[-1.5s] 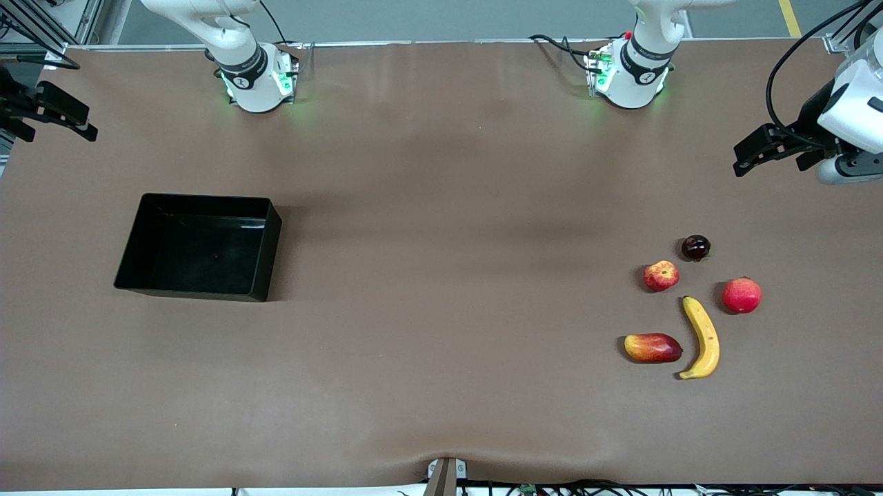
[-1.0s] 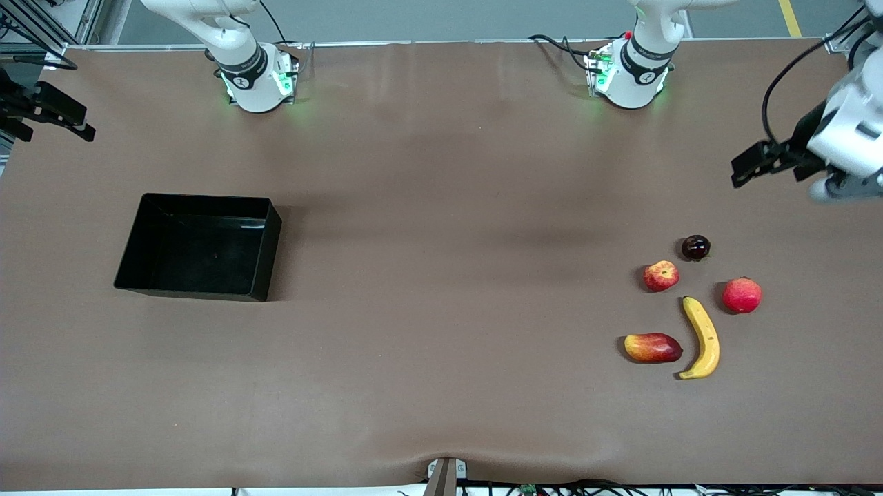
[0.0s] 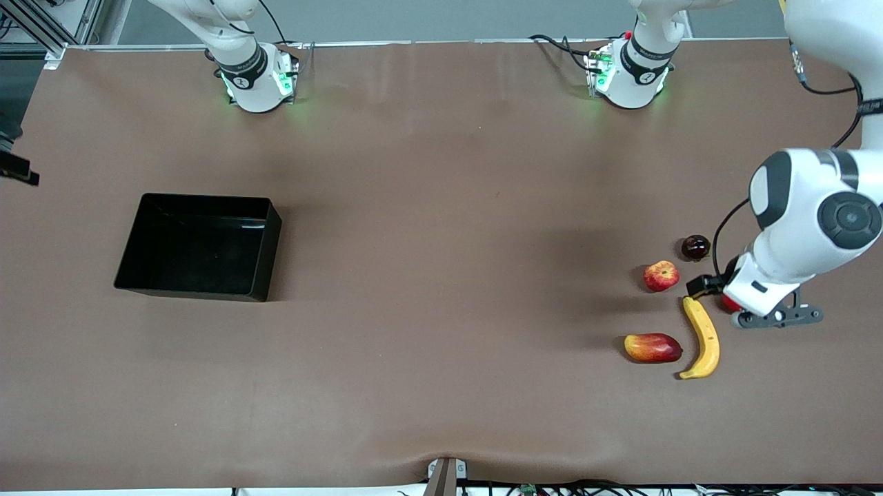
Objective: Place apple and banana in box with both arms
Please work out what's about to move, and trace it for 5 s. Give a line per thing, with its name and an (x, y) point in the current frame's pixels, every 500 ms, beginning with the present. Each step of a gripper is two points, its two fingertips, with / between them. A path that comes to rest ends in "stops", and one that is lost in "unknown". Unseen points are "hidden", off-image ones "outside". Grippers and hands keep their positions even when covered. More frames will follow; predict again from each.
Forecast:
black box: (199, 247) (199, 247) (199, 247) (199, 246) (206, 234) (211, 233) (308, 233) (404, 233) (445, 235) (463, 237) (475, 238)
red-yellow apple: (661, 276) (661, 276) (661, 276) (661, 276) (666, 281) (666, 266) (660, 262) (654, 259) (650, 257) stops
robot's left gripper: (695, 298)/(740, 294) (675, 301)/(716, 298) (653, 282)/(691, 279) (643, 277)/(675, 275) (655, 283)/(682, 282) (653, 266)/(682, 266) (650, 266)/(680, 266) (641, 258)/(670, 258) (639, 256)/(668, 255) (641, 258)/(672, 257) (616, 252)/(648, 250)
robot's right gripper: outside/(36, 182) (54, 237)/(98, 235) (100, 238)/(137, 235) (133, 236)/(148, 235) (139, 234)/(141, 234) (136, 235)/(138, 235) (216, 235)/(218, 235) (331, 227)/(333, 226) (401, 229)/(403, 229) (395, 236)/(417, 235) (307, 246)/(348, 252)

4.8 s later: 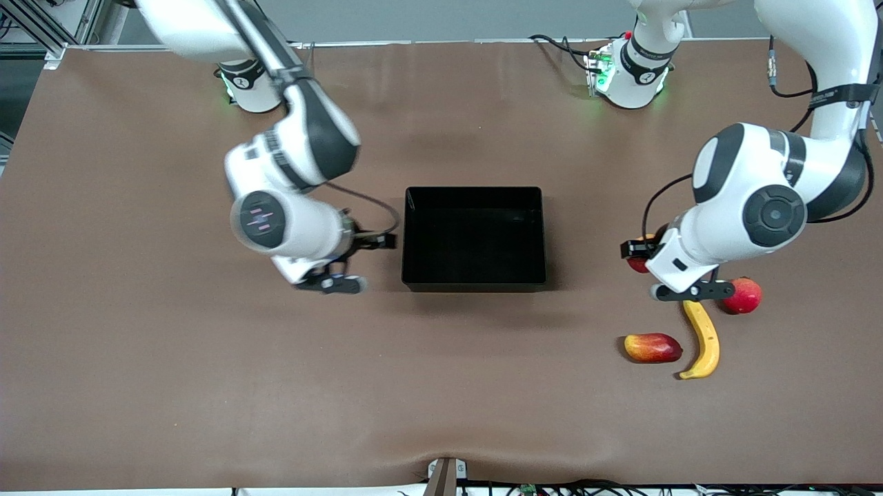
red-yellow apple: (643, 256) hidden hidden hidden hidden (504, 216) stops
yellow banana: (704, 339) (704, 339) (704, 339) (704, 339) (704, 339) (704, 339) (704, 339) (704, 339) (704, 339) (712, 331) (722, 322)
robot's left gripper: (628, 255)/(659, 253) (581, 242)/(612, 239) (513, 228)/(542, 222) (486, 222)/(511, 217) (488, 219)/(512, 214) (496, 234)/(534, 225) (626, 278)/(667, 268) (691, 320)/(731, 317) (697, 351)/(736, 350) (697, 350)/(724, 351) (713, 356)/(729, 357)
robot's right gripper: (347, 242)/(389, 244) (245, 244)/(289, 254) (132, 211)/(182, 217) (51, 158)/(107, 162) (21, 144)/(82, 141) (24, 146)/(85, 143) (30, 147)/(89, 143) stops

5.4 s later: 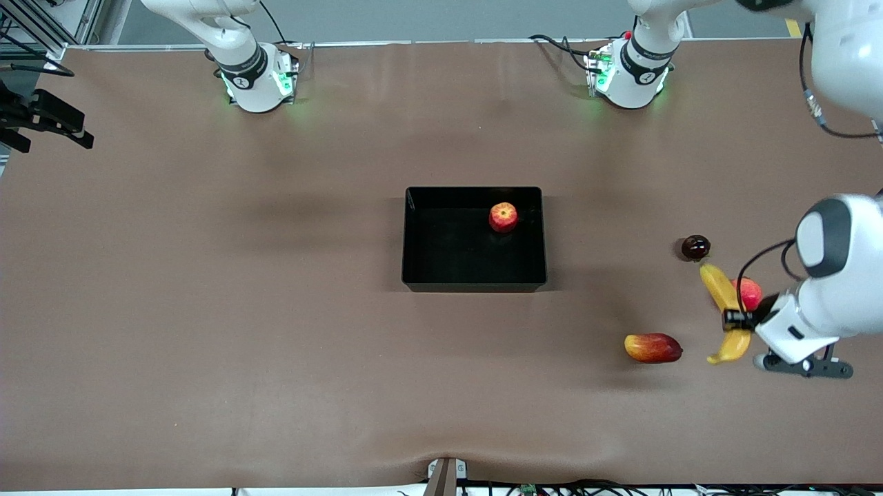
yellow banana: (730, 314) (626, 283) (524, 252) (485, 236) (470, 227) (463, 228) (453, 244) stops
robot's left gripper: (726, 327)/(744, 329) (633, 287)/(650, 286) (523, 262)/(539, 261) (485, 242)/(500, 238) (475, 233)/(489, 228) (463, 239)/(477, 235) (454, 251)/(468, 248) (452, 257)/(469, 255) (478, 289)/(519, 282) (594, 282)/(645, 278) (675, 232)/(736, 231)

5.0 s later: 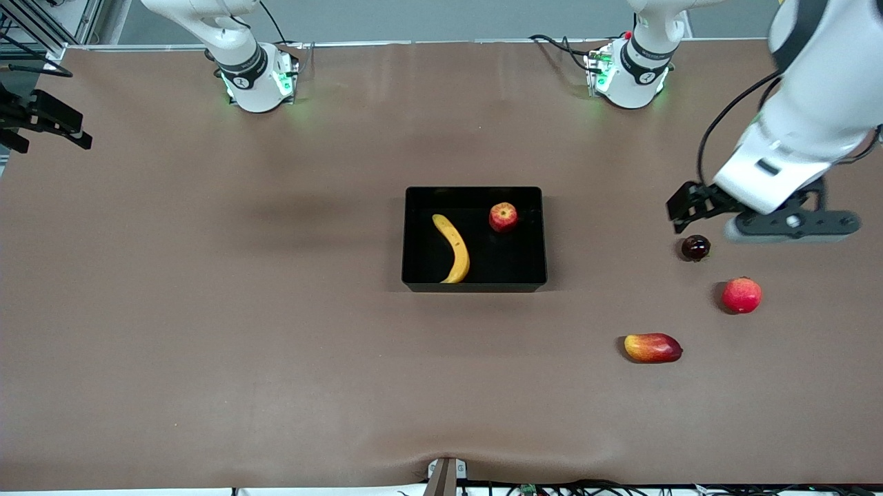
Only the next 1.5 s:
robot's left gripper: (678, 229)/(739, 229) (710, 199)/(768, 198) (730, 174)/(788, 170) (730, 153)/(788, 149)

